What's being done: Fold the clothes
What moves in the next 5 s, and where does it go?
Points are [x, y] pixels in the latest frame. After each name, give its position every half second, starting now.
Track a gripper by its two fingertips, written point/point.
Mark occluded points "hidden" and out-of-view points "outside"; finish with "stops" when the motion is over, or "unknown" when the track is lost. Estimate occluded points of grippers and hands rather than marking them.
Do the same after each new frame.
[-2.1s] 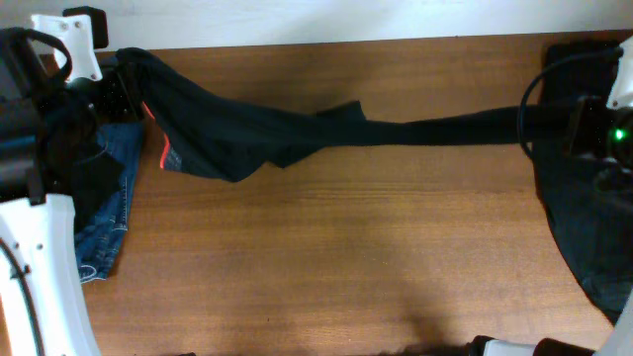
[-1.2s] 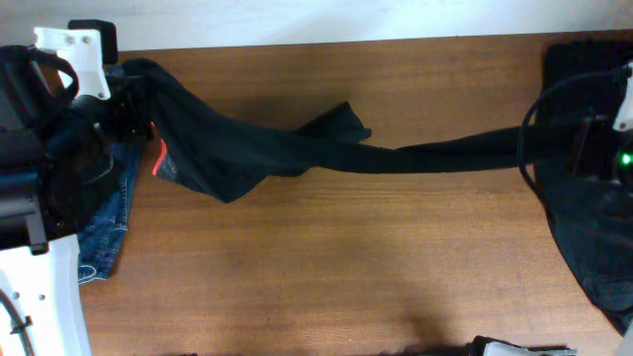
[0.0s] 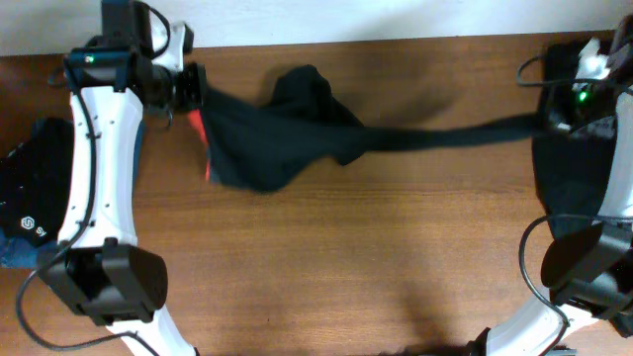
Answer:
black leggings with red and grey waistband: [312, 133] [306, 155] [306, 172] [316, 177] stops
robot's left gripper: [206, 95]/[206, 95] [201, 141]/[201, 141] [196, 169]/[221, 162] [194, 149]/[223, 142] [193, 143]/[224, 135] [193, 142]/[225, 134] [192, 142]/[225, 134] [192, 142]/[225, 134] [192, 142]/[225, 134] [192, 140]/[225, 132] [183, 135]/[219, 128]
robot's right gripper: [548, 125]/[551, 126] [528, 177]/[532, 178] [527, 179]/[535, 181] [524, 178]/[539, 182] [506, 173]/[553, 186] [504, 172]/[552, 186] [504, 172]/[552, 186] [504, 173]/[552, 187] [503, 175]/[552, 190] [501, 169]/[548, 185] [450, 126]/[491, 127]

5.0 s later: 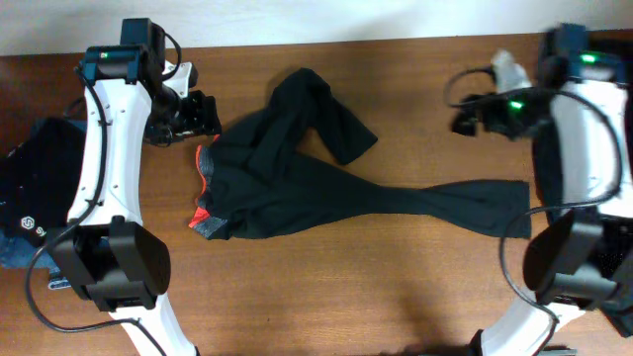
black leggings with red and grey waistband: [316, 177] [316, 177] [316, 177] [316, 177] [322, 169] [331, 169] [340, 168] [340, 163] [334, 154] [329, 147] [329, 147]
robot's left gripper: [183, 135]/[219, 127] [182, 133]/[219, 126] [182, 133]/[219, 126] [182, 133]/[219, 126] [182, 133]/[219, 126] [182, 135]/[219, 128] [183, 125]/[219, 119] [215, 145]/[238, 139] [228, 106]/[228, 106] [179, 88]/[207, 73] [191, 160]/[220, 146]
robot's right gripper: [443, 123]/[483, 122] [360, 125]/[393, 112] [358, 141]/[387, 130] [370, 136]/[370, 136] [473, 71]/[473, 71] [513, 100]/[543, 105] [514, 115]/[548, 120] [514, 114]/[548, 119] [514, 114]/[548, 119] [514, 114]/[548, 119] [503, 98]/[544, 103]

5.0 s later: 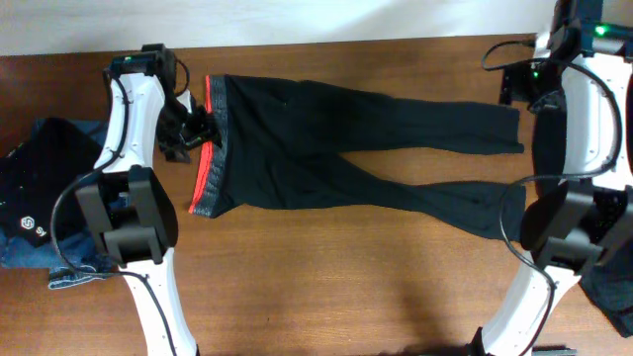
robot's left gripper: [191, 160]/[220, 146] [201, 176]/[232, 166] [204, 201]/[234, 192] [202, 212]/[231, 203] stops
robot's right gripper: [503, 98]/[544, 103] [484, 124]/[524, 130] [485, 138]/[516, 143] [498, 128]/[506, 129] [513, 107]/[527, 109] [520, 103]/[546, 108] [517, 108]/[547, 116] [508, 121]/[541, 131] [499, 135]/[533, 147] [503, 119]/[548, 136] [490, 147]/[534, 164]

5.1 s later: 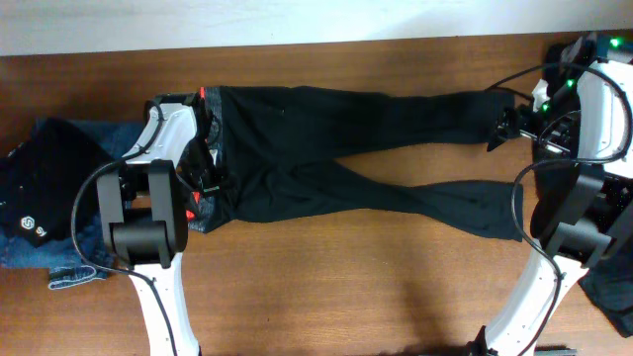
robot's right gripper: [489, 151]/[532, 169] [501, 138]/[549, 156] [463, 163]/[513, 174] [454, 167]/[500, 174] [468, 198]/[512, 210] [480, 222]/[524, 240] [479, 223]/[521, 243] [498, 232]/[498, 232] [515, 196]/[517, 197] [515, 203]/[521, 206] [530, 175]/[552, 190]

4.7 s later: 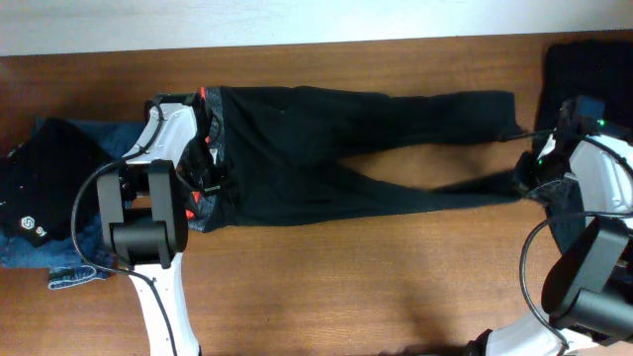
robot's left gripper: [198, 213]/[232, 204] [198, 213]/[232, 204] [198, 213]/[232, 204] [193, 213]/[228, 206] [180, 213]/[217, 207] stops
robot's right gripper: [521, 192]/[526, 195] [535, 178]/[558, 193] [523, 192]/[548, 207] [524, 213]/[527, 214] [517, 228]/[518, 229] [527, 169]/[527, 169] [517, 153]/[540, 169] [506, 182]/[524, 192] [492, 185]/[492, 185] [518, 186]/[518, 186] [542, 201]/[543, 201]

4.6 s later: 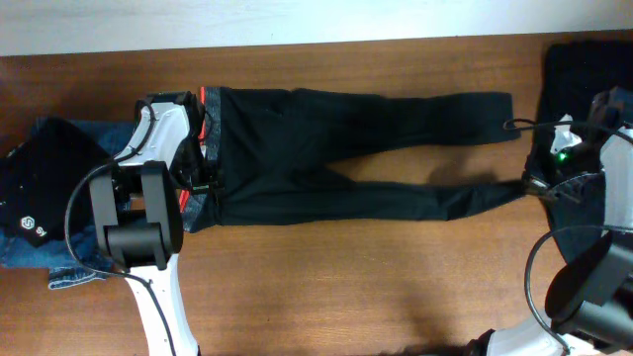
robot's right gripper: [521, 190]/[521, 190] [550, 201]/[553, 202] [555, 198]/[587, 213] [531, 208]/[560, 224] [507, 224]/[532, 240] [509, 232]/[509, 232] [525, 197]/[543, 208] [521, 197]/[553, 217] [517, 183]/[540, 197] [513, 183]/[531, 193] [506, 178]/[522, 185]

